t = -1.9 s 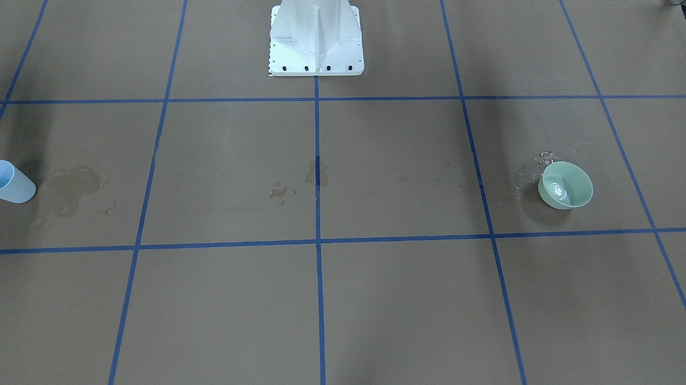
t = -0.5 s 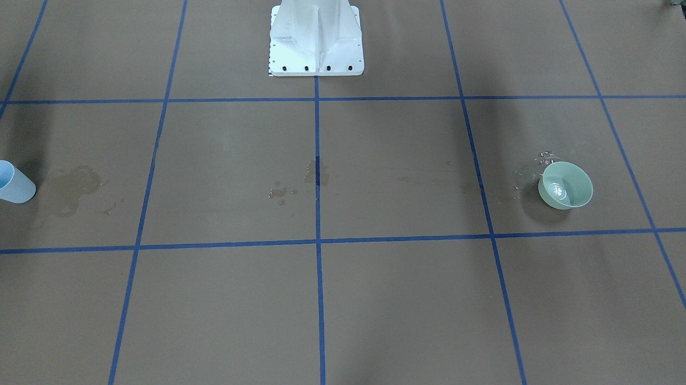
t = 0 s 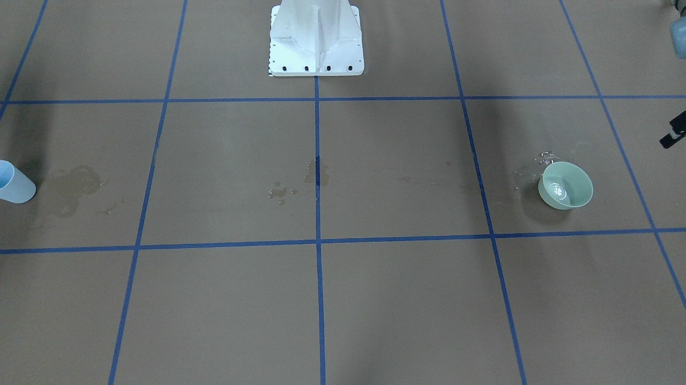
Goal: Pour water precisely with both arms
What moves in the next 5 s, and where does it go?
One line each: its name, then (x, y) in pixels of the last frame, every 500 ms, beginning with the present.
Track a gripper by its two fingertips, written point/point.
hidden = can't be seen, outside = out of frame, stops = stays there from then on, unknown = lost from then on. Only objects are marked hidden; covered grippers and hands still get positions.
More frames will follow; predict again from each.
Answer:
mint green bowl: (565, 186) (565, 186) (565, 186) (563, 187) (560, 188) (552, 190) (541, 192) (458, 198) (351, 205) (326, 207) (322, 207)
robot's left gripper: outside/(662, 146) (632, 172)/(602, 173) (605, 185)/(574, 186) (594, 190)/(567, 191) (585, 190)/(567, 191) (581, 184)/(580, 184) (572, 187)/(571, 187) (445, 187)/(444, 187) (362, 196)/(361, 196) (345, 200)/(344, 201) (345, 197)/(339, 199)

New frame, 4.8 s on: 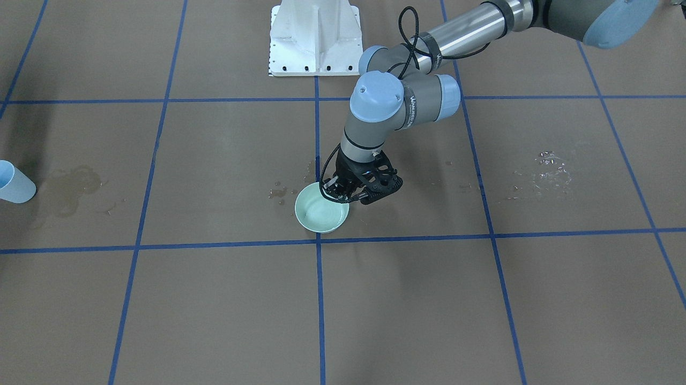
robot's left gripper: (344, 199)/(341, 200) (350, 193)/(330, 201) (363, 192)/(328, 205) (365, 189)/(331, 202) stops
robot's right gripper: outside outside outside outside outside (7, 136)/outside (18, 147)/outside (24, 159)/outside (27, 171)/outside (29, 177)/outside (36, 180)/outside

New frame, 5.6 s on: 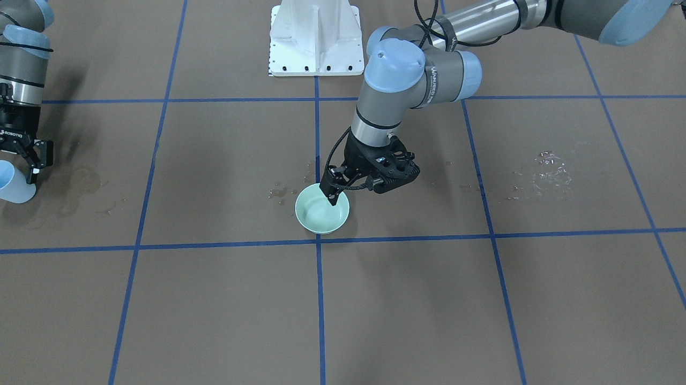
light blue cup: (13, 182) (11, 183) (9, 184) (5, 187) (0, 192) (52, 191) (108, 188) (164, 186) (206, 177) (247, 167) (288, 158)
robot's left gripper: (367, 189)/(333, 201) (367, 189)/(333, 201) (367, 188)/(332, 201) (365, 188)/(331, 200) (364, 186)/(329, 198) (386, 176)/(347, 182) (431, 173)/(392, 176) (456, 177)/(417, 180) (506, 181)/(465, 180) (547, 181)/(503, 179) (554, 180)/(511, 178)
robot's right gripper: (29, 182)/outside (26, 190)/outside (21, 195)/outside (9, 200)/outside outside (44, 207)/(6, 210) (139, 193)/(104, 209) (188, 187)/(154, 207) (236, 176)/(207, 196) (279, 166)/(253, 183) (300, 157)/(277, 173)

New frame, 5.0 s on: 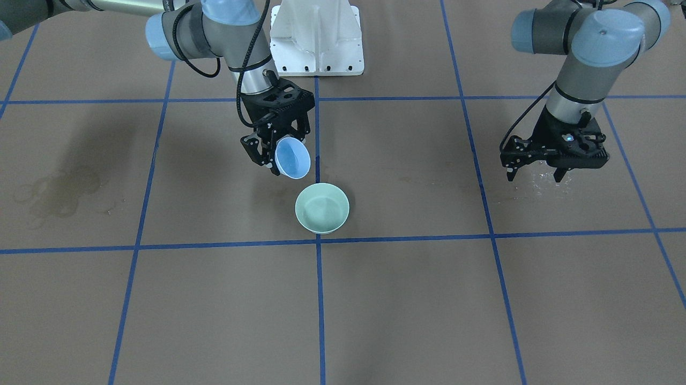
light blue cup: (290, 157) (290, 162) (294, 172) (302, 188) (305, 183) (308, 184) (310, 182) (309, 180) (309, 177) (311, 174) (297, 172)
robot's right gripper: (299, 156)/(277, 173) (290, 154)/(269, 170) (301, 171)/(280, 187) (309, 180)/(288, 196) (309, 177)/(288, 194) (317, 179)/(296, 195) (313, 181)/(292, 197) (314, 176)/(294, 191) (316, 174)/(298, 189) (315, 171)/(297, 186) (315, 169)/(291, 184)

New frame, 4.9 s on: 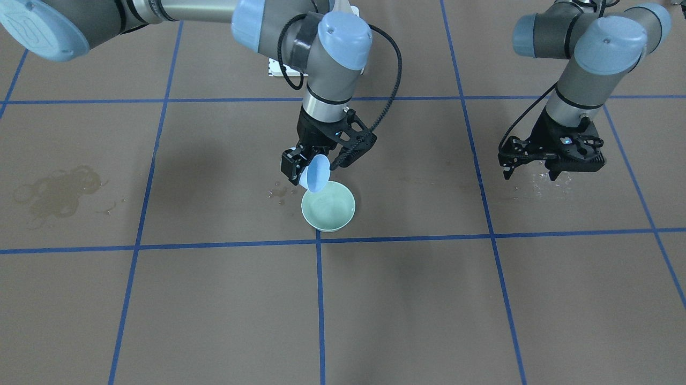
light blue cup: (313, 172) (237, 173) (163, 173) (108, 168) (64, 164) (65, 161) (68, 159) (72, 158) stops
robot's right gripper: (314, 167)/(292, 182) (308, 184)/(276, 197) (186, 187)/(144, 188) (87, 196)/(51, 185) (75, 177)/(46, 165) (72, 172)/(44, 161) (79, 172)/(52, 161) (82, 171)/(56, 161) (89, 170)/(53, 157) (91, 168)/(55, 155) (88, 163)/(51, 150)

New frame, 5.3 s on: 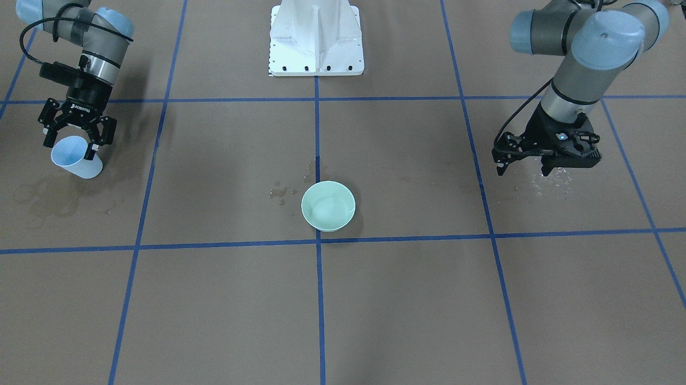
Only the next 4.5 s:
mint green bowl: (328, 206) (328, 206) (328, 206) (328, 206) (328, 206) (328, 206) (325, 207) (324, 206) (329, 199) (333, 192)
robot's left gripper: (542, 174)/(500, 173) (541, 174)/(500, 172) (527, 174)/(486, 173) (466, 174)/(426, 176) (399, 188)/(360, 193) (362, 198)/(325, 203) (355, 200)/(324, 204) (345, 206)/(338, 207) (339, 197)/(338, 197) (396, 184)/(395, 184)
robot's right gripper: (85, 159)/(48, 146) (90, 150)/(52, 138) (78, 142)/(33, 128) (48, 157)/outside outside outside outside outside outside outside

